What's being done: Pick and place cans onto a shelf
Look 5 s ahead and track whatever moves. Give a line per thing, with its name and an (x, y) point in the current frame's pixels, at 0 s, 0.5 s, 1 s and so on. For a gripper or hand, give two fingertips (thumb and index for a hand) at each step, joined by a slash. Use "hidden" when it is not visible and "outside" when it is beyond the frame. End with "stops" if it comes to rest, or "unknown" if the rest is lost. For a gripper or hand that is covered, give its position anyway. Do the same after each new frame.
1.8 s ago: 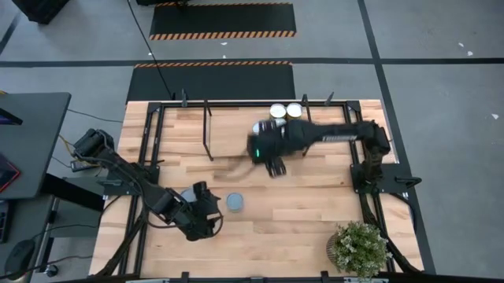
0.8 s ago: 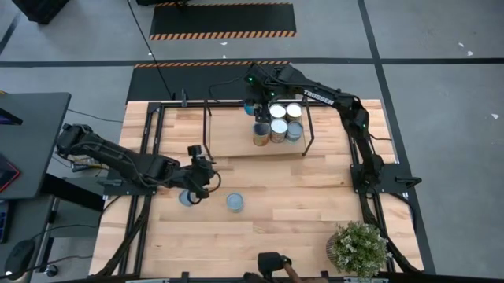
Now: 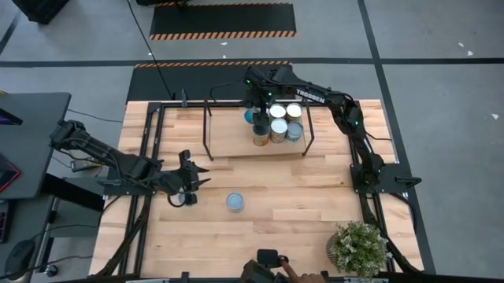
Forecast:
human hand: (283, 279)/(282, 260) (283, 281)/(282, 263) (283, 281)/(283, 262) (283, 281)/(283, 262) (283, 281)/(283, 260) (283, 281)/(283, 261) (287, 279)/(285, 254) (293, 271)/(290, 243) (293, 270)/(290, 241) (284, 277)/(283, 251) outside
robot's right gripper: (254, 120)/(254, 106) (255, 123)/(256, 109) (255, 122)/(256, 108) (257, 125)/(257, 111) (256, 127)/(257, 110) (256, 122)/(256, 105) (254, 117)/(254, 100) (255, 95)/(259, 77) (257, 103)/(261, 85) (258, 103)/(261, 86) (243, 129)/(241, 110)

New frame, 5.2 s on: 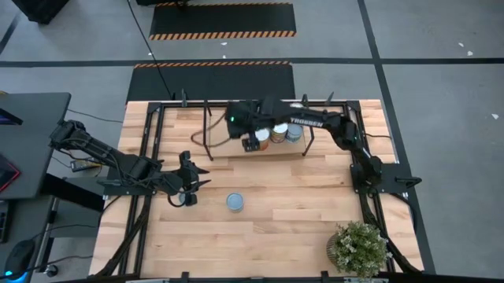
robot's left gripper: (210, 172)/(211, 180) (209, 174)/(210, 181) (209, 174)/(210, 182) (209, 173)/(210, 181) (209, 173)/(210, 181) (209, 173)/(210, 181) (209, 173)/(210, 181) (209, 175)/(210, 183) (211, 185)/(211, 197) (220, 192)/(219, 210) (232, 199)/(231, 216)
robot's right gripper: (244, 138)/(241, 119) (251, 154)/(247, 136) (257, 159)/(252, 146) (264, 159)/(262, 148) (264, 157)/(262, 146) (263, 158)/(262, 145) (263, 158)/(262, 144) (260, 162)/(260, 146) (256, 181)/(256, 164) (257, 201)/(258, 185) (260, 212)/(262, 195)

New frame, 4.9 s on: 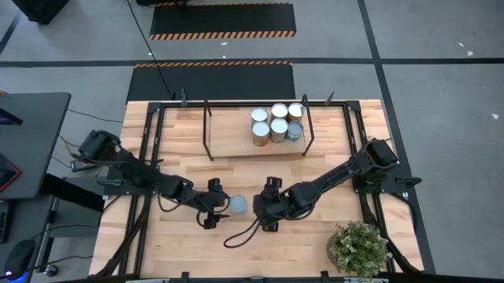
can with grey-blue lid: (238, 204) (239, 205) (240, 205) (241, 205) (241, 205) (244, 186) (245, 147) (242, 125) (240, 120) stops
robot's left gripper: (230, 199)/(229, 216) (241, 201)/(239, 219) (242, 199)/(240, 217) (243, 198)/(241, 216) (245, 197)/(244, 214) (246, 184)/(246, 200) (251, 140)/(253, 155) (237, 114)/(242, 126) (240, 110)/(246, 121) (241, 112)/(246, 126) (240, 111)/(246, 128)
robot's right gripper: (259, 211)/(261, 195) (260, 213)/(261, 197) (254, 208)/(257, 192) (251, 202)/(254, 186) (251, 204)/(254, 188) (267, 193)/(271, 178) (271, 193)/(277, 177) stops

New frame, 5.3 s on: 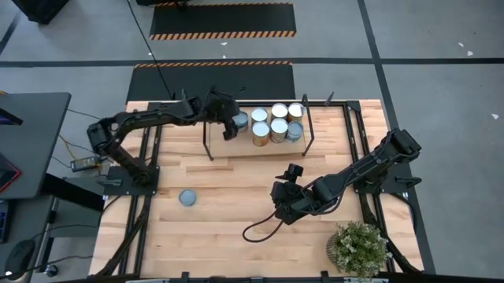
short can with grey-blue lid: (187, 197) hidden hidden (187, 197) hidden hidden hidden hidden hidden (240, 141) (240, 140)
robot's left gripper: (240, 109)/(244, 127) (232, 159)/(228, 180) (199, 188)/(201, 210) (171, 195)/(178, 214) (177, 190)/(183, 208) (185, 191)/(191, 208) (192, 195)/(196, 207) (227, 190)/(228, 205) (239, 153)/(240, 167) (238, 140)/(240, 153) (240, 138)/(241, 154)
robot's right gripper: (271, 194)/(276, 178) (270, 197)/(274, 181) (268, 199)/(271, 182) (267, 203)/(267, 186) stops

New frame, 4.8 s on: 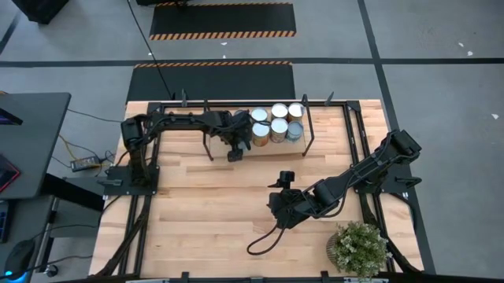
robot's left gripper: (240, 137)/(241, 153) (240, 138)/(241, 155) (240, 138)/(238, 156) (244, 133)/(240, 151) (245, 128)/(244, 145) (238, 111)/(242, 124) (237, 97)/(242, 103) (237, 99)/(240, 103) (237, 105)/(240, 110) (237, 109)/(239, 113) (243, 116)/(244, 118)

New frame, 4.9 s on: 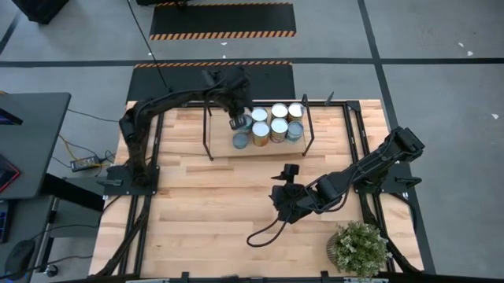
robot's left gripper: (242, 110)/(243, 113) (238, 141)/(238, 144) (228, 156)/(228, 158) (224, 170)/(224, 173) (216, 166)/(216, 169) (204, 164)/(204, 166) (190, 153)/(190, 156) (190, 159)/(190, 162) stops
robot's right gripper: (269, 196)/(271, 178) (281, 195)/(284, 177) (287, 192)/(288, 174) (292, 198)/(290, 180) (303, 186)/(301, 167) (312, 170)/(312, 153) (320, 159)/(321, 144) (322, 147)/(325, 136) stops

